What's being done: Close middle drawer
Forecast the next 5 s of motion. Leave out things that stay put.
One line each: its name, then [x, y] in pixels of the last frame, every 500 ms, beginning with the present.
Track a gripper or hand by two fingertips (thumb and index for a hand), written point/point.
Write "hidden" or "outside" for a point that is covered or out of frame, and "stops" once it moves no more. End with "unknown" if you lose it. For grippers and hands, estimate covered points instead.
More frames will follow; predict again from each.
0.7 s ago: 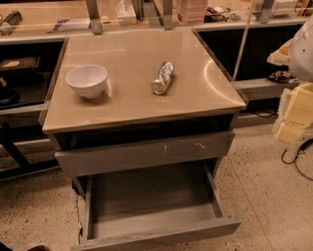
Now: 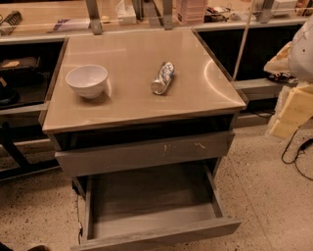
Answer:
robot gripper: [270, 135]/[265, 69] [268, 125]/[264, 80] [266, 114]/[262, 92] [265, 122]/[262, 114] [267, 165]/[264, 157] [259, 207]/[258, 197] [252, 224]/[251, 213] [241, 234]/[240, 224] [222, 249]/[220, 243] [212, 249]/[212, 244] [207, 249]/[208, 243]

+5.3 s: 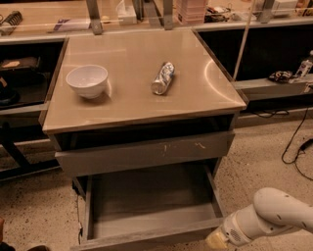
gray wooden drawer: [151, 201] [150, 200] [149, 195] [149, 191] [148, 184] [146, 180] [145, 173] [144, 166] stops
robot gripper: [207, 242]/[207, 238] [204, 236]/[205, 232] [204, 232]/[204, 228] [203, 229]/[203, 225] [202, 223]/[202, 219] [196, 209]/[197, 206] [192, 200]/[192, 196] [192, 196]/[193, 192] [194, 197]/[195, 193] [192, 194]/[193, 190] [191, 190]/[191, 186]
human hand: outside [0, 214]/[1, 205] [0, 192]/[1, 184] [0, 175]/[2, 166] [0, 163]/[3, 153] [0, 157]/[3, 150] outside outside [0, 169]/[2, 161] [0, 161]/[5, 153] [1, 153]/[8, 146]

